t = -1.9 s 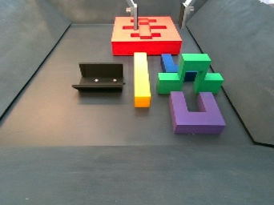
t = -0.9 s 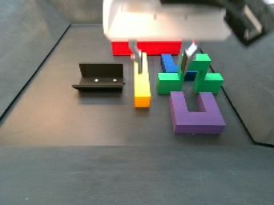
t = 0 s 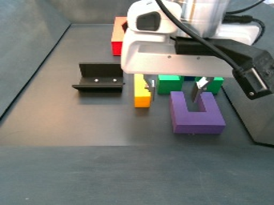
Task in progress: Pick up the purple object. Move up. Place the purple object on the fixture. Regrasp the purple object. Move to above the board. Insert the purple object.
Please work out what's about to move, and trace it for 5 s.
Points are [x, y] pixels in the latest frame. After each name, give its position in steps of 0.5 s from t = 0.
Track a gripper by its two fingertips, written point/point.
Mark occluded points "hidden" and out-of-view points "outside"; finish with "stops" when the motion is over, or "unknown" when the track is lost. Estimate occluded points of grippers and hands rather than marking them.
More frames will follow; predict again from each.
purple U-shaped block: [197, 114] [197, 114] [197, 114] [197, 114] [197, 114] [197, 114] [198, 114] [198, 113] [200, 111] [202, 104] [204, 98]
gripper: [151, 97]/[190, 99] [157, 98]/[194, 100] [156, 95]/[192, 96] [157, 94]/[191, 95] [159, 97]/[192, 97] [159, 99]/[192, 100] [169, 100]/[183, 100] [166, 100]/[181, 100] [167, 99]/[182, 99] [166, 99]/[181, 100] [169, 81]/[186, 82]

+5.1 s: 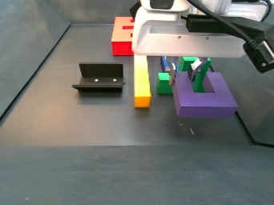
purple U-shaped block: [205, 97] [188, 97] [168, 88] [150, 77] [135, 65] [121, 50] [119, 48] [110, 61] [106, 64] [97, 68] [97, 68]
gripper: [169, 81]/[186, 82] [155, 81]/[173, 82] [138, 71]/[155, 73] [122, 60]/[140, 62] [110, 49]/[128, 50] [99, 33]/[115, 35] [96, 32]/[112, 32] [89, 46]/[103, 47] [85, 48]/[99, 49] [77, 50]/[91, 52] [67, 50]/[99, 53]

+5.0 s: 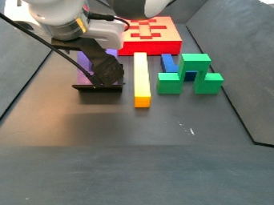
gripper: [67, 50]/[99, 53] [64, 43]/[95, 46] [63, 43]/[94, 45] [60, 43]/[92, 46] [61, 46]/[93, 48] [66, 48]/[97, 50] [68, 48]/[99, 49] [66, 52]/[98, 53] [65, 55]/[97, 56] [70, 58]/[90, 59] [75, 58]/[89, 58]

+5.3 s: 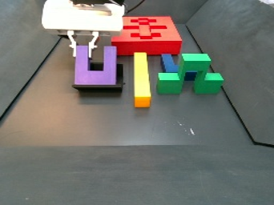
purple U-shaped block: [95, 67] [94, 65] [87, 45] hidden hidden hidden hidden hidden hidden [141, 1] [140, 3]
gripper: [75, 57]/[89, 58] [74, 55]/[88, 56] [64, 29]/[80, 30] outside outside outside outside outside outside outside outside

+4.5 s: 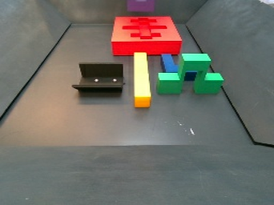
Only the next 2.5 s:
purple U-shaped block: [141, 1] [140, 3] [142, 5] [143, 7] [144, 10] [144, 16]
gripper: outside outside outside outside [128, 2]/[138, 1] [129, 9]/[138, 8]

